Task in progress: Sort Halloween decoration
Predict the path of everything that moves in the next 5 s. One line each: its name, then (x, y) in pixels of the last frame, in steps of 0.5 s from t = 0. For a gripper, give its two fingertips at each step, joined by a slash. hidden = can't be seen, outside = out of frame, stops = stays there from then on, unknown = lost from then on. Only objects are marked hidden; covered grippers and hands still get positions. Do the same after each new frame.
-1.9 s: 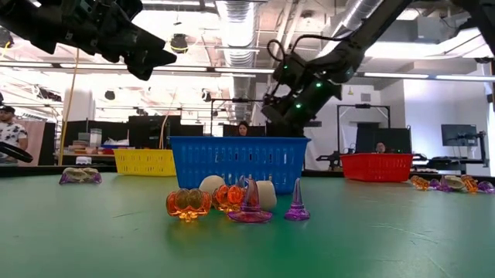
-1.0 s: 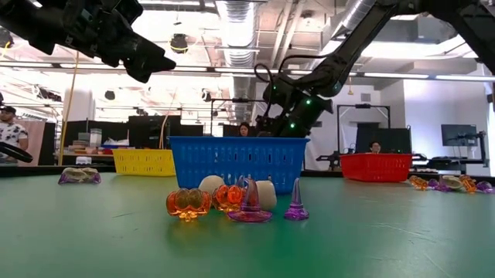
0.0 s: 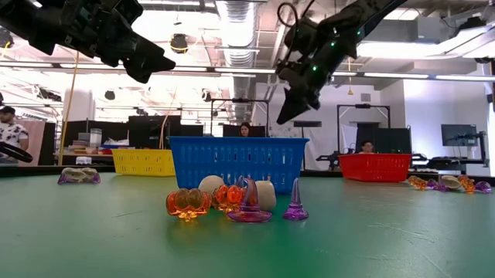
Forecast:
robot's left gripper: (175, 63)/(165, 52) (174, 64)/(164, 52) (174, 65)/(164, 54) (173, 67)/(164, 56) (173, 67)/(164, 56) (173, 69)/(163, 58) (172, 69)/(163, 58) (172, 69)/(162, 58) (171, 68)/(161, 57) (169, 72)/(158, 61) (169, 74)/(158, 63)
robot's right gripper: (279, 120)/(279, 121) (257, 157)/(260, 158) (243, 158)/(250, 159) (246, 173)/(253, 173) (251, 171)/(252, 171) (279, 134)/(280, 135) (352, 140)/(353, 140) (363, 146)/(368, 144) (358, 117)/(365, 122) (430, 163)/(441, 161) (429, 179)/(440, 177)

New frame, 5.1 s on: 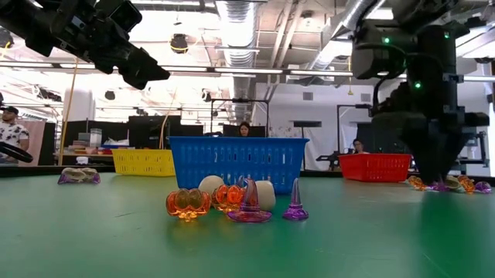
purple witch hat: (441, 186) (440, 186) (426, 166) hidden hidden hidden hidden hidden hidden hidden hidden
robot's left gripper: (169, 74)/(158, 63) (169, 74)/(158, 63) (169, 74)/(158, 63) (169, 75)/(158, 65) (171, 91)/(161, 83) (131, 122)/(122, 111) (19, 93)/outside outside outside outside (189, 17)/(189, 17)
robot's right gripper: (431, 183)/(442, 181) (436, 183)/(442, 182) (418, 152)/(419, 152) (375, 132)/(376, 131) (372, 134)/(377, 132) (330, 123)/(336, 123) (289, 89)/(293, 92) (292, 77)/(296, 79) (292, 77)/(296, 80) (292, 77)/(296, 80) (296, 82)/(300, 83)

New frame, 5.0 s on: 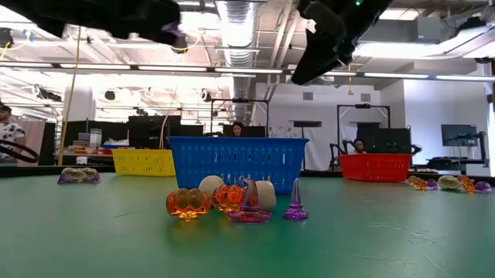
purple witch hat: (172, 29) (288, 93) (364, 118) hidden hidden hidden hidden hidden hidden hidden hidden
robot's left gripper: (189, 17)/(189, 17) (299, 93)/(299, 93) (371, 118)/(371, 118) (373, 143)/(376, 142) (306, 112)/(311, 114) (225, 77)/(228, 75) (204, 59)/(204, 55) (178, 46)/(177, 41) (178, 47)/(177, 42) (178, 45)/(177, 42) (175, 60)/(176, 58)
robot's right gripper: (296, 82)/(300, 83) (340, 77)/(344, 74) (374, 66)/(379, 63) (373, 65)/(379, 62) (375, 69)/(381, 67) (398, 110)/(403, 110) (417, 157)/(425, 155) (411, 181)/(421, 178) (416, 190)/(423, 187) (350, 154)/(354, 155) (226, 87)/(229, 91)

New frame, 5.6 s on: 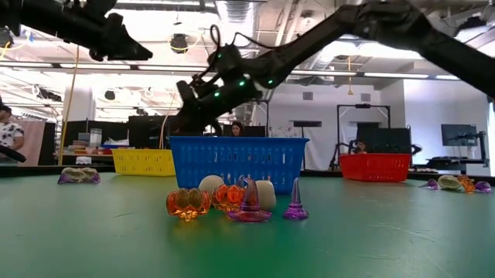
white skull: (88, 175) (88, 175) (88, 175) (88, 175) (88, 175) (88, 175) (88, 175) (144, 136) (201, 96) hidden hidden
white skull: (73, 175) (73, 175) (73, 175) (73, 175) (73, 175) (71, 175) (65, 175) stops
robot's left gripper: (149, 57)/(153, 55) (149, 56)/(153, 56) (157, 47)/(155, 45) (161, 75)/(154, 70) (121, 129)/(112, 125) (98, 167)/(90, 167) (92, 182)/(82, 183) (118, 164)/(114, 164) (234, 97)/(229, 94) (239, 110)/(229, 105) (219, 65)/(191, 50)
robot's right gripper: (167, 124)/(171, 127) (158, 124)/(165, 130) (224, 81)/(230, 92) (309, 33)/(308, 40) (323, 79)/(320, 85) (326, 82)/(321, 87) (325, 82)/(321, 87) (325, 82)/(321, 87) (325, 81)/(321, 86) (324, 81)/(321, 86) (319, 83)/(317, 90)

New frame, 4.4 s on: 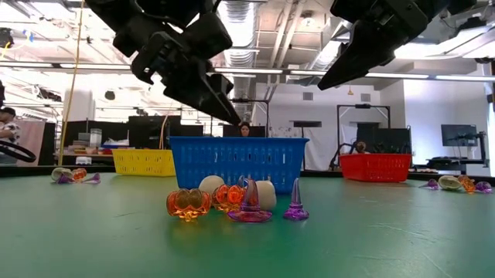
white skull: (212, 189) (212, 189) (212, 189) (212, 189) (211, 188) (209, 187) (209, 188) (228, 147) hidden hidden hidden
robot's left gripper: (239, 120)/(230, 115) (218, 59)/(192, 43) (221, 115)/(186, 102) (249, 170)/(215, 171) (237, 185)/(205, 189) (230, 196)/(197, 201) (227, 201)/(199, 205) (230, 171)/(217, 170) (266, 118)/(263, 119) (262, 131)/(257, 132) (244, 97)/(239, 94)
robot's right gripper: (325, 81)/(321, 86) (321, 82)/(318, 87) (346, 52)/(333, 69) (375, 20)/(352, 44) (409, 18)/(377, 44) (421, 18)/(386, 44) (419, 17)/(384, 44) (418, 18)/(384, 44) (409, 31)/(379, 53) (410, 31)/(380, 53) (397, 24)/(369, 47)

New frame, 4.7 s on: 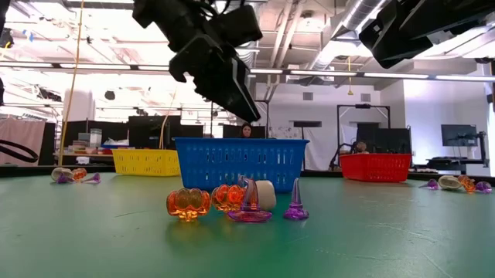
purple witch hat: (296, 204) (296, 204) (296, 204) (296, 204) (296, 204) (296, 201) (335, 44) (363, 79) (367, 122) hidden hidden
robot's left gripper: (258, 117)/(254, 119) (234, 116)/(228, 115) (225, 31)/(221, 23) (211, 21)/(206, 13) (210, 22)/(204, 13) (210, 22)/(204, 13) (209, 22)/(203, 13) (209, 24)/(202, 15) (209, 25)/(202, 16) (206, 39)/(199, 30) (206, 43)/(200, 35)
robot's right gripper: (410, 31)/(380, 53) (381, 21)/(353, 45) (347, 10)/(316, 40) (306, 85)/(282, 106) (302, 174)/(280, 183) (292, 183)/(292, 183) (336, 21)/(336, 21) (361, 80)/(361, 80) (366, 120)/(367, 120) (371, 147)/(373, 145) (367, 135)/(372, 132)

